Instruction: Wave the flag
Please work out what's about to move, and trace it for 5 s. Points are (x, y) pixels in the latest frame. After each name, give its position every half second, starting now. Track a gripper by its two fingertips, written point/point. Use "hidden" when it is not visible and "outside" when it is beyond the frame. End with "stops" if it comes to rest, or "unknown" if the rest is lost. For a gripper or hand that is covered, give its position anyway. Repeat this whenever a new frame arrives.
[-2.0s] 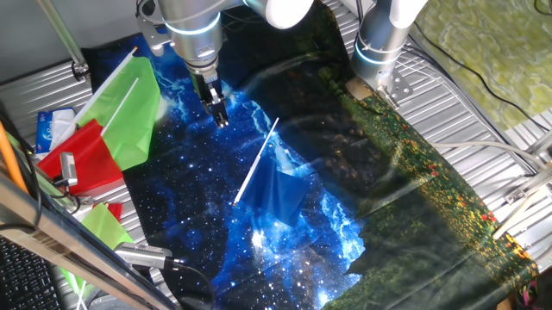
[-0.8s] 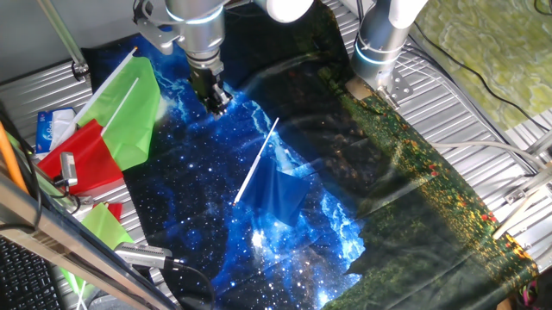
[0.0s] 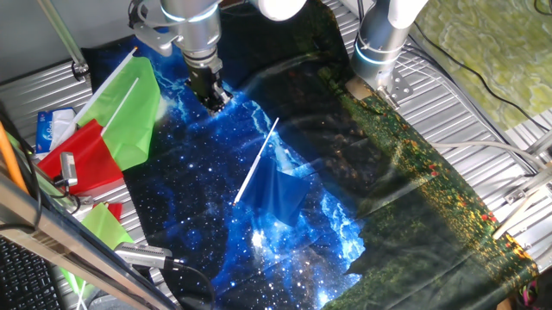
gripper: (213, 115)/(213, 115) (213, 117)/(213, 117) (213, 127)/(213, 127) (214, 126)/(214, 126) (213, 126)/(213, 126) (213, 126)/(213, 126) (213, 126)/(213, 126) (214, 126)/(214, 126) (223, 127)/(223, 127) (255, 135)/(255, 135) (267, 148)/(267, 148)

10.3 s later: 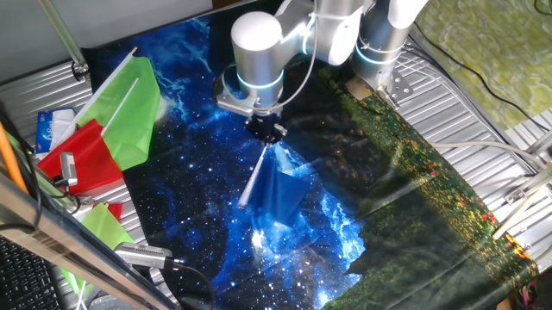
blue flag with white stick: (273, 185) (270, 184) (262, 179) (254, 175) (248, 171) (250, 169) (252, 166) (247, 160) (241, 153) (241, 153) (250, 155)
gripper: (270, 147)/(265, 146) (265, 147)/(265, 147) (260, 136)/(259, 136) (263, 130)/(262, 130) (273, 137)/(273, 137) (282, 145)/(281, 145) (282, 140)/(282, 139) (274, 126)/(273, 126) (262, 117)/(262, 117) (258, 115)/(257, 115) (257, 115)/(256, 115)

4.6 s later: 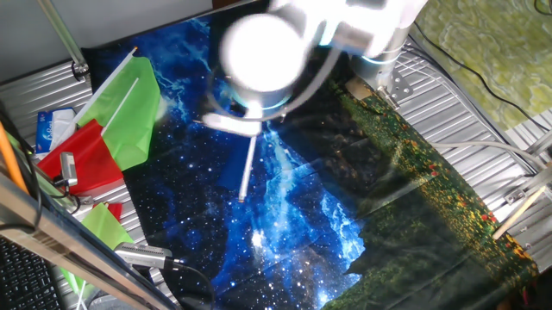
blue flag with white stick: (241, 153) (253, 155) (257, 155) (258, 155) (249, 152) (240, 149) (232, 145) (227, 144) (230, 147) (233, 148) (234, 147)

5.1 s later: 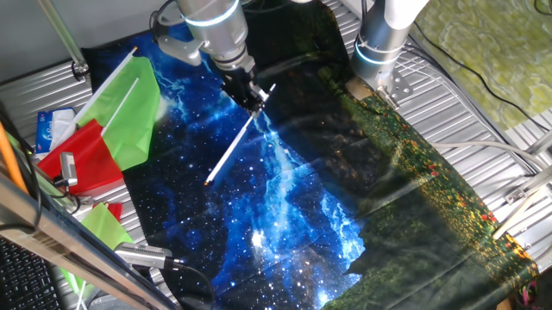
blue flag with white stick: (235, 147) (236, 147) (238, 153) (247, 163) (264, 168) (275, 161) (256, 135) (252, 131) (256, 141) (267, 148) (280, 148)
gripper: (255, 114)/(254, 114) (255, 114)/(254, 114) (255, 117)/(254, 116) (268, 126)/(268, 126) (299, 140)/(298, 139) (306, 126)/(305, 125) (283, 98)/(282, 98) (272, 97)/(271, 97) stops

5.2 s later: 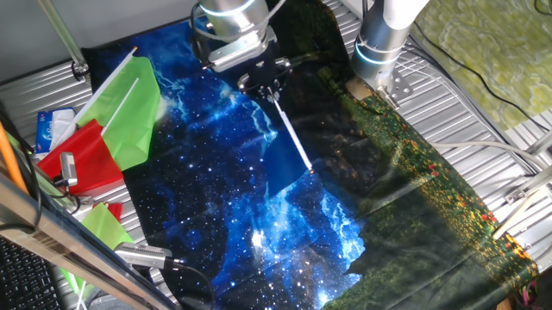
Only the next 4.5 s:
blue flag with white stick: (285, 148) (286, 142) (272, 136) (257, 130) (252, 126) (247, 122) (238, 129) (229, 139) (228, 146) (228, 151)
gripper: (273, 97)/(272, 97) (274, 97)/(273, 97) (274, 96)/(273, 96) (275, 96)/(274, 95) (276, 95)/(275, 95) (274, 96)/(274, 96) (268, 102)/(267, 102) (256, 117)/(255, 116) (254, 124)/(254, 123) (254, 128)/(253, 127)

